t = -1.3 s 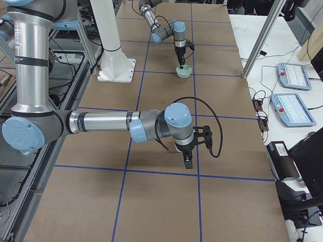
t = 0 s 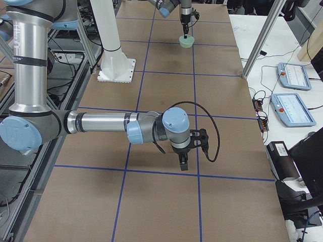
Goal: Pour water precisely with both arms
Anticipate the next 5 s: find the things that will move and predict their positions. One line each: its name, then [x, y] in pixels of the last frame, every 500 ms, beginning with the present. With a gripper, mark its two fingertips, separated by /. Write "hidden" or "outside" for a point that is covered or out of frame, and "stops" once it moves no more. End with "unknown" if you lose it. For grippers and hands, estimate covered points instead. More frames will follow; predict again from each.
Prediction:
light green bowl: [187, 41] [183, 34] [179, 27] [178, 29] stops
robot's left gripper: [185, 40]/[185, 40] [181, 26]/[181, 26] [178, 25]/[178, 25] [177, 26]/[177, 26] [177, 27]/[177, 27] [177, 27]/[177, 27] [179, 24]/[179, 26] [181, 19]/[182, 23] [189, 5]/[188, 11] outside outside
robot's right gripper: [184, 148]/[185, 166] [183, 147]/[185, 166] [182, 148]/[184, 166] [183, 148]/[184, 166] [183, 148]/[184, 166] [183, 148]/[185, 166] [182, 149]/[183, 167] [177, 153]/[177, 171] [173, 155]/[173, 174] [174, 153]/[174, 171] [177, 148]/[177, 166]

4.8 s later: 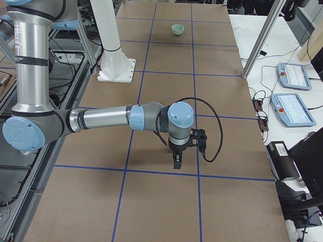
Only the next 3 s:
robot's right gripper: [176, 148]/[176, 166] [176, 151]/[176, 169] [174, 153]/[173, 171] [173, 154]/[172, 172] [174, 152]/[173, 170] stops

